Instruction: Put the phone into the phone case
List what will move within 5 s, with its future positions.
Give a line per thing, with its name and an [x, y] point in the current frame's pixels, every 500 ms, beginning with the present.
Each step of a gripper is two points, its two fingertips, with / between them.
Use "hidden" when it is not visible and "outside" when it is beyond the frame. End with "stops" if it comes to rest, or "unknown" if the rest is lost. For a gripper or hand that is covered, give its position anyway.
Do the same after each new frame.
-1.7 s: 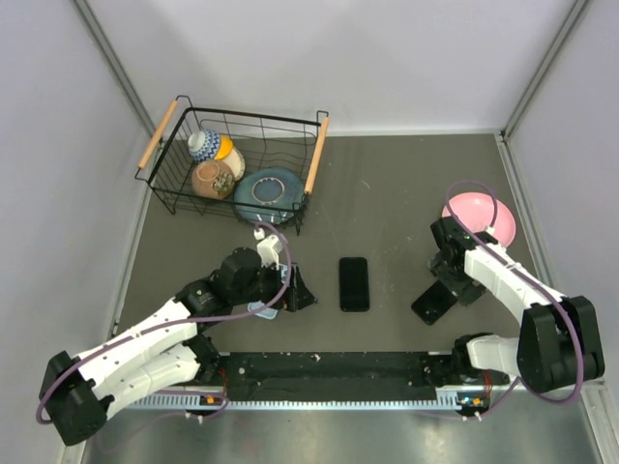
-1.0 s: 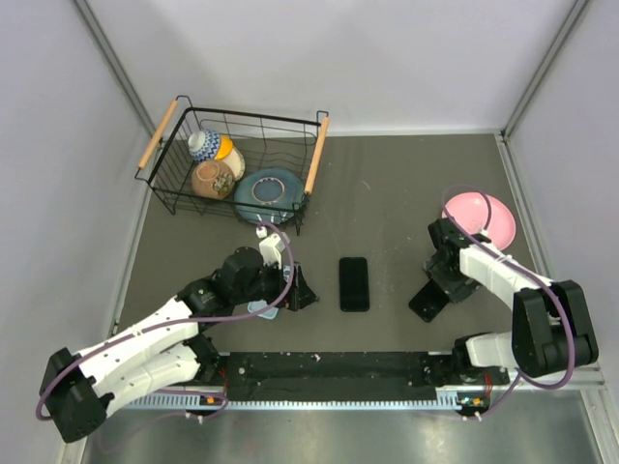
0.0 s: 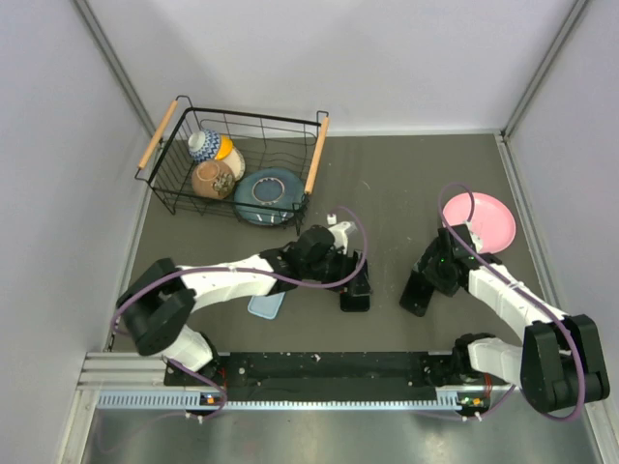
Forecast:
black phone: [420, 289] [402, 285] [397, 286] [393, 285] [382, 287] [363, 304] [357, 306] [356, 306] [357, 294] [357, 288] [358, 281]
robot's left gripper: [354, 286]/[372, 290] [378, 288]/[394, 292] [383, 290]/[396, 294] [392, 291]/[392, 291] [375, 290]/[375, 290] [351, 307]/[351, 307] [346, 309]/[346, 309] [345, 307]/[345, 307] [320, 268]/[328, 274] [250, 263]/[266, 259] [253, 281]/[266, 278]
robot's right gripper: [415, 273]/[433, 286] [397, 267]/[412, 281] [395, 272]/[408, 285] [394, 272]/[411, 285] [388, 271]/[406, 271] [383, 274]/[388, 268] [377, 286]/[378, 282] [374, 287]/[374, 286] [375, 280]/[375, 280] [375, 272]/[375, 272] [378, 270]/[378, 270]

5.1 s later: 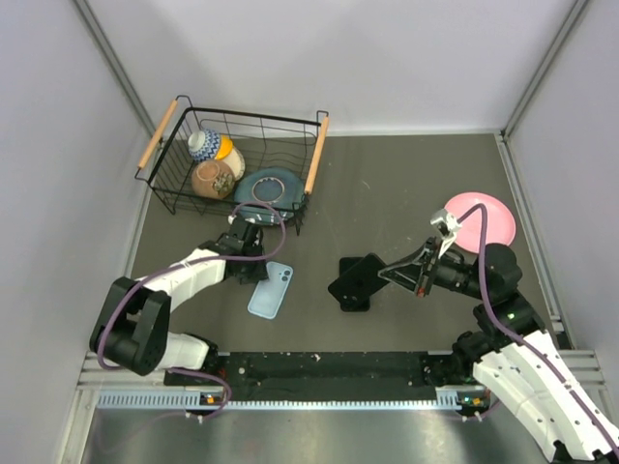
black phone: [359, 279] [353, 283] [337, 300] [324, 295] [317, 294] [308, 302] [304, 308] [304, 311] stops
light blue phone case: [270, 291] [295, 295] [306, 303] stops
robot's left gripper: [259, 280]/[267, 278] [289, 291]/[289, 291] [274, 272]/[294, 267] [258, 264]/[279, 257] [259, 269]/[280, 263] [265, 277]/[283, 271] [270, 280]/[287, 275] [271, 281]/[288, 275] [274, 280]/[292, 274] [288, 270]/[303, 263] [291, 268]/[303, 264]
robot's right gripper: [379, 269]/[379, 269] [374, 267]/[374, 267] [342, 291]/[342, 291] [322, 290]/[322, 290] [314, 291]/[314, 291] [305, 305]/[305, 305] [303, 325]/[303, 318] [306, 331]/[309, 317] [309, 338]/[315, 319] stops

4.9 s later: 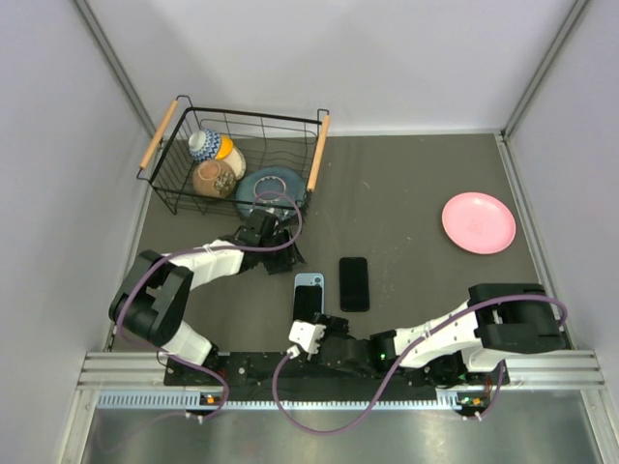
black phone: [308, 312] [308, 311] [308, 310] [309, 304] [310, 300] [310, 302] [310, 304] [311, 303] [311, 302] stops
robot's left gripper: [291, 268]/[304, 263] [292, 268]/[302, 266] [293, 268]/[299, 267] [298, 267]/[304, 267] [300, 267]/[304, 267] [290, 274]/[303, 272] [283, 276]/[293, 275] [293, 290]/[301, 289] [297, 288]/[303, 288] [299, 284]/[304, 284] [289, 282]/[300, 282]
robot's right gripper: [311, 339]/[318, 318] [311, 339]/[318, 317] [312, 338]/[320, 315] [314, 331]/[323, 309] [316, 321]/[327, 297] [317, 317]/[330, 294] [328, 304]/[343, 291] [324, 300]/[337, 295] [319, 295]/[330, 292] [316, 290]/[324, 287] [318, 285]/[324, 283]

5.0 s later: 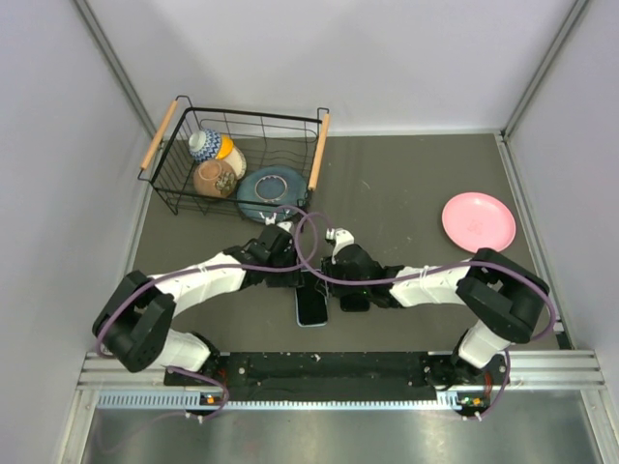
black phone: [311, 298] [311, 297] [311, 296] [311, 296] [310, 297] [310, 297] [310, 296] [309, 295] [310, 295] [323, 295] [326, 294]
light blue phone case: [311, 298] [311, 298] [311, 297] [311, 297] [310, 297] [310, 297] [310, 296] [309, 295] [311, 295] [323, 295] [326, 294]
robot's left gripper: [290, 283]/[301, 283] [296, 280]/[298, 280] [297, 279]/[300, 279] [290, 284]/[299, 283] [292, 291]/[299, 290] [295, 292]/[299, 291] [294, 292]/[298, 291] [293, 292]/[295, 291] [283, 292]/[293, 289] [283, 269]/[292, 271] [291, 273]/[298, 274]
robot's right gripper: [318, 285]/[324, 283] [318, 283]/[325, 281] [317, 284]/[323, 282] [312, 284]/[320, 280] [311, 285]/[321, 281] [309, 292]/[322, 289] [305, 287]/[318, 286] [304, 282]/[312, 283] [311, 282]/[311, 282] [325, 278]/[325, 278] [326, 277]/[326, 277]

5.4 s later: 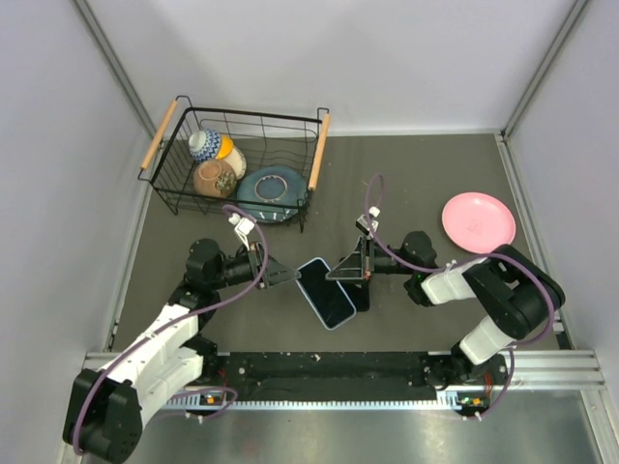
black phone: [325, 293] [323, 292] [315, 281] [314, 281] [313, 281] [311, 279] [313, 294] [317, 284] [318, 278] [317, 278] [323, 292]
light blue phone case: [325, 293] [323, 292] [315, 281] [314, 281] [313, 281] [311, 279] [313, 294] [317, 284] [318, 278] [317, 278] [323, 292]
robot's left gripper: [298, 272]/[300, 273] [297, 273]/[300, 272] [308, 278]/[309, 278] [308, 279]/[308, 279] [306, 281]/[309, 279] [308, 286]/[308, 286] [309, 301]/[309, 301] [306, 301]/[309, 301] [307, 299]/[307, 298] [300, 297]/[305, 296] [280, 283]/[299, 285]
robot's right gripper: [325, 276]/[325, 276] [324, 275]/[324, 275] [318, 266]/[318, 266] [326, 294]/[327, 298] [328, 302]/[328, 302] [324, 300]/[324, 300] [317, 287]/[317, 289] [318, 272]/[319, 272] [321, 266]/[321, 266] [322, 267]/[322, 267] [327, 281]/[327, 282]

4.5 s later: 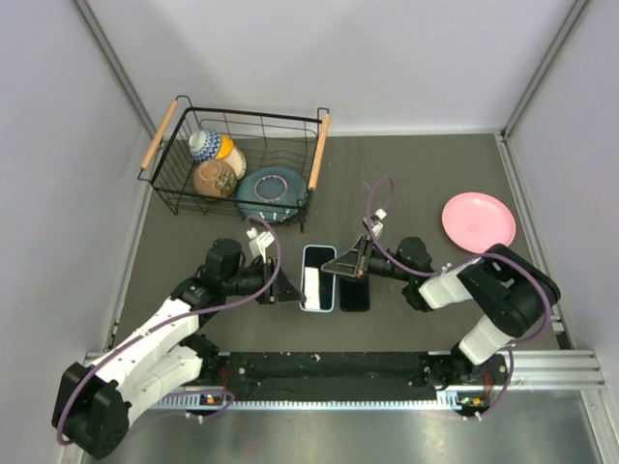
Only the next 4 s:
black phone: [317, 278] [324, 293] [318, 282] [315, 283] stops
light blue phone case: [317, 278] [324, 293] [318, 282] [315, 283] stops
robot's left gripper: [300, 297]/[305, 297] [279, 279]/[298, 282] [260, 268]/[283, 273] [254, 264]/[278, 269] [253, 267]/[277, 271] [253, 267]/[277, 272] [249, 260]/[270, 272] [248, 258]/[270, 269] [247, 255]/[270, 266]
robot's right gripper: [322, 267]/[322, 267] [327, 282]/[327, 282] [322, 272]/[322, 272] [317, 273]/[317, 273] [319, 276]/[325, 279] [329, 260]/[337, 261] [364, 255]/[388, 250] [376, 260]/[399, 255] [378, 253]/[403, 246]

